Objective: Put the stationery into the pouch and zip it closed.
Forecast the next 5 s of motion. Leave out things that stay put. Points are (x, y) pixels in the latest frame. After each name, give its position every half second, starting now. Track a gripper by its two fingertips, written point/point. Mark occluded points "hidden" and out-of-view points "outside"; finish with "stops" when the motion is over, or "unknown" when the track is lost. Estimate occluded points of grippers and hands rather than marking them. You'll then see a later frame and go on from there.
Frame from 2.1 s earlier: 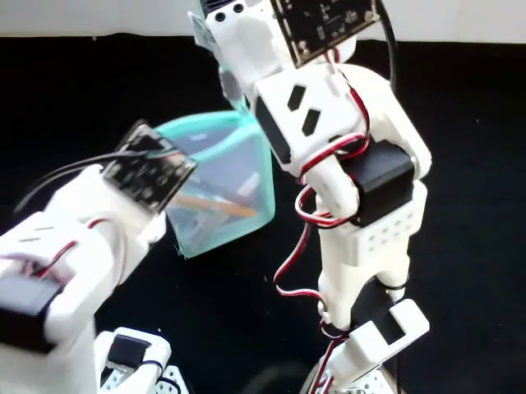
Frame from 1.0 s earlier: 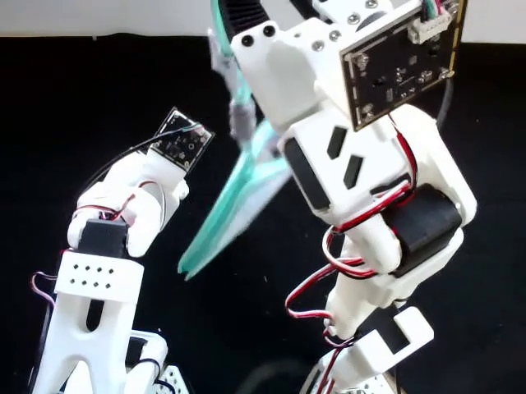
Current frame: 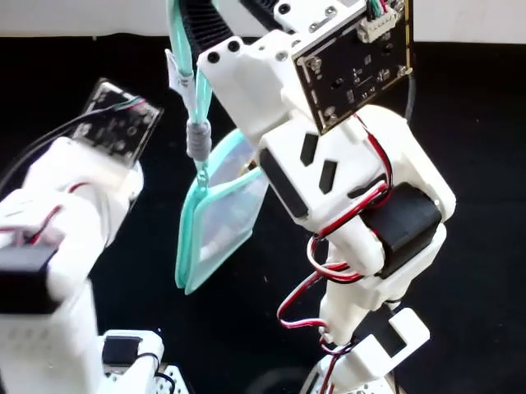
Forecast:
translucent pouch with mint trim: (225, 202) (220, 204) (215, 205) (214, 204) (212, 203) (210, 202) (202, 192) (192, 188) (172, 202) (156, 216) (148, 217)
left gripper: (115, 151)/(135, 172) (111, 161)/(152, 192) (107, 172)/(170, 213) (127, 168)/(185, 208) (148, 165)/(199, 203) (168, 162)/(214, 199) (174, 175)/(200, 197) (177, 186)/(187, 196) (168, 191)/(177, 199) (158, 186)/(166, 194) (152, 185)/(159, 193)

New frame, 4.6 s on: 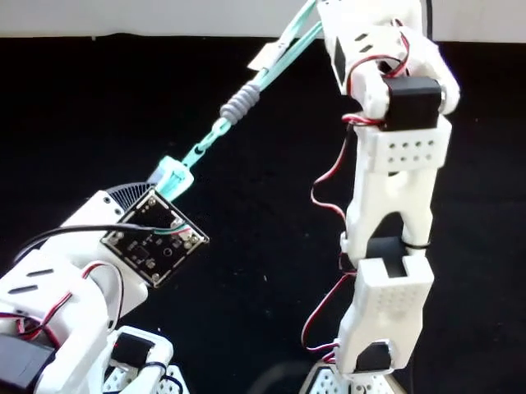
translucent pouch with mint trim: (153, 218) (147, 217) (145, 216) (141, 217) (146, 217) (169, 201) (184, 185) (171, 198) (155, 220) (145, 225) (136, 230)
left gripper: (156, 185)/(164, 192) (151, 185)/(158, 193) (147, 187)/(154, 194) (143, 191)/(150, 198) (147, 194)/(154, 202) (155, 195)/(162, 202) (154, 190)/(162, 197) (147, 187)/(166, 199) (138, 198)/(172, 214) (121, 209)/(156, 222) (103, 217)/(142, 229)
right gripper: outside (307, 36)/(316, 34) (289, 68)/(298, 66) (288, 76)/(297, 74) (299, 29)/(307, 27) outside outside (193, 2)/(201, 0) (188, 2)/(196, 0) (181, 2)/(189, 0) (175, 2)/(184, 0)

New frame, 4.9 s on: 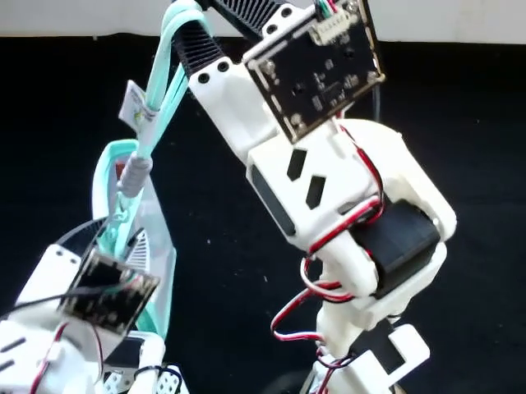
translucent pouch with mint trim: (136, 230) (133, 232) (130, 234) (136, 232) (155, 226) (175, 219) (193, 222) (182, 212) (164, 205) (151, 207) (123, 220)
left gripper: (107, 218)/(144, 229) (90, 213)/(135, 227) (73, 208)/(125, 225) (58, 208)/(115, 224) (46, 214)/(102, 225) (34, 221)/(90, 226) (29, 221)/(83, 223) (26, 217)/(80, 218) (55, 221)/(109, 229) (107, 231)/(159, 250) (125, 227)/(181, 248)
right gripper: (176, 2)/(184, 0) (174, 4)/(182, 0) (171, 5)/(179, 0) (171, 6)/(179, 0) (174, 5)/(182, 0) (176, 3)/(185, 0) outside (69, 12)/(76, 2) (56, 16)/(64, 6) (35, 25)/(44, 13) (3, 40)/(12, 30)

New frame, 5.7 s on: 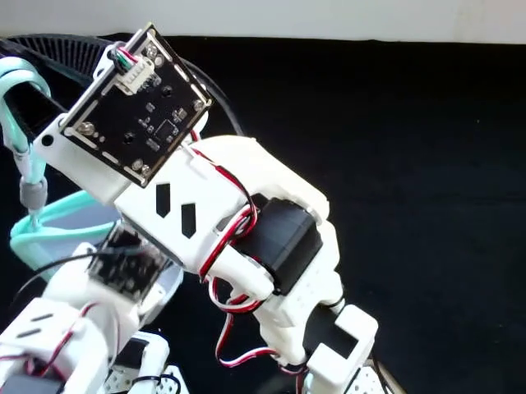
translucent pouch with mint trim: (99, 250) (97, 250) (97, 250) (97, 250) (97, 250) (96, 251) (89, 256) (87, 250) (93, 261) (99, 267) (104, 269)
left gripper: (120, 227)/(174, 261) (114, 234)/(170, 261) (79, 249)/(133, 266) (45, 264)/(97, 272) (26, 275)/(62, 276) (41, 276)/(48, 277) (95, 259)/(105, 264) (145, 265)/(154, 272) (153, 257)/(162, 264) (151, 256)/(160, 262) (143, 260)/(151, 263)

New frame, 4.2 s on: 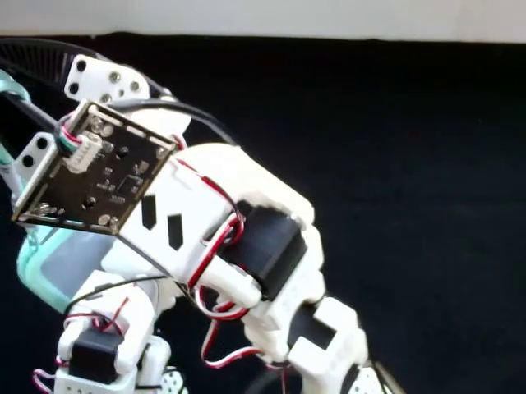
translucent pouch with mint trim: (95, 266) (101, 268) (106, 269) (112, 271) (112, 270) (112, 270) (113, 269) (113, 268) (113, 266) (115, 261) (109, 259)
left gripper: (156, 254)/(165, 261) (148, 258)/(156, 262) (140, 261)/(148, 264) (124, 272)/(130, 273) (54, 311)/(62, 313) (41, 311)/(65, 308) (34, 304)/(79, 293) (27, 297)/(93, 278) (24, 290)/(93, 270) (27, 283)/(93, 266) (20, 286)/(84, 266)
right gripper: outside outside outside (0, 50)/(0, 37) (0, 50)/(0, 37) (0, 48)/(0, 36) (2, 47)/(6, 36) (4, 46)/(12, 36) (29, 45)/(37, 36) (58, 35)/(65, 26) (81, 47)/(87, 38)

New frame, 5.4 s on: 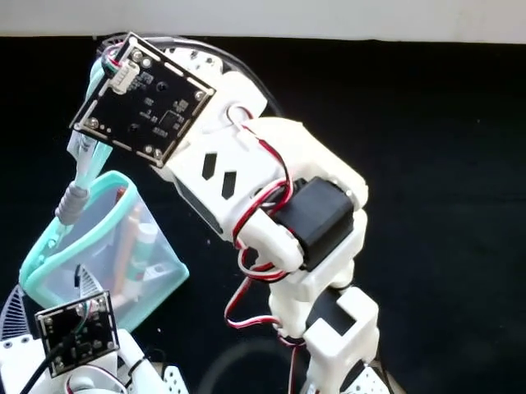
translucent pouch with mint trim: (104, 256) (97, 247) (108, 261) (113, 269) (133, 259) (144, 247) (140, 231) (140, 240) (139, 243) (178, 219) (228, 204)
left gripper: (19, 284)/(81, 264) (11, 279)/(69, 259) (8, 295)/(78, 269) (19, 282)/(25, 281) (70, 267)/(77, 268) (125, 257)/(133, 259) (186, 261)/(194, 268) (190, 259)/(198, 265) (193, 263)/(200, 270) (196, 262)/(204, 269) (199, 261)/(206, 268)
right gripper: (97, 51)/(104, 42) (97, 51)/(104, 42) (89, 55)/(95, 46) (46, 46)/(53, 37) (31, 22)/(39, 16) (18, 3)/(27, 0) outside outside outside outside outside

